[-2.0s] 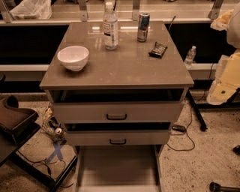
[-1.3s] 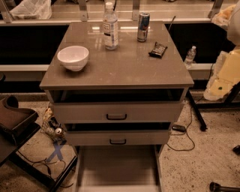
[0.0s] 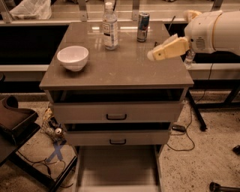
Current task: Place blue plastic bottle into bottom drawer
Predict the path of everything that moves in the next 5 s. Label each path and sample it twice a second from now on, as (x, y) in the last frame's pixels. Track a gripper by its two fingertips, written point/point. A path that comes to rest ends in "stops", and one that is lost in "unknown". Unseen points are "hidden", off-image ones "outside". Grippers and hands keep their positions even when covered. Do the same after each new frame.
clear plastic bottle with blue-white label: (110, 27) (110, 27) (110, 27) (110, 27) (110, 27) (110, 27) (110, 27) (107, 27) (106, 27) (105, 27) (104, 27)
robot gripper with yellow fingers: (150, 56)/(185, 14) (140, 48)/(178, 6) (127, 47)/(164, 12) (112, 40)/(144, 14) (104, 37)/(133, 16) (100, 35)/(126, 17) (96, 34)/(120, 17) (97, 29)/(111, 20) (97, 27)/(107, 20) (96, 27)/(106, 20) (95, 27)/(105, 20)

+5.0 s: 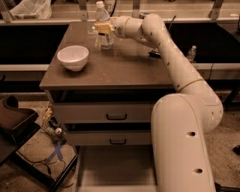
clear plastic bottle with blue-white label: (104, 27) (113, 17) (129, 1) (131, 20) (137, 59) (137, 85) (135, 97) (125, 117) (116, 138) (117, 153) (118, 157)
robot gripper with yellow fingers: (95, 27)/(105, 20) (98, 22)/(109, 14) outside (119, 22)/(138, 13) (125, 59)/(144, 49) (125, 85)/(143, 75) (123, 96)/(141, 85) (115, 119)/(130, 105) (106, 141)/(120, 124) (109, 155)/(122, 141) (109, 159)/(122, 145)

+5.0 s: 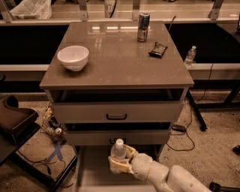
clear plastic bottle with blue-white label: (118, 157) (112, 157) (108, 159) (111, 159) (111, 160) (110, 163) (109, 164) (106, 166) (104, 168) stops
robot gripper with yellow fingers: (109, 159)/(122, 145) (105, 159)/(116, 146) (102, 162)/(111, 148) (106, 162)/(114, 150) (105, 164)/(113, 152) (104, 167)/(111, 154) (104, 169)/(109, 156) (102, 171)/(107, 158) (99, 174)/(105, 160) stops

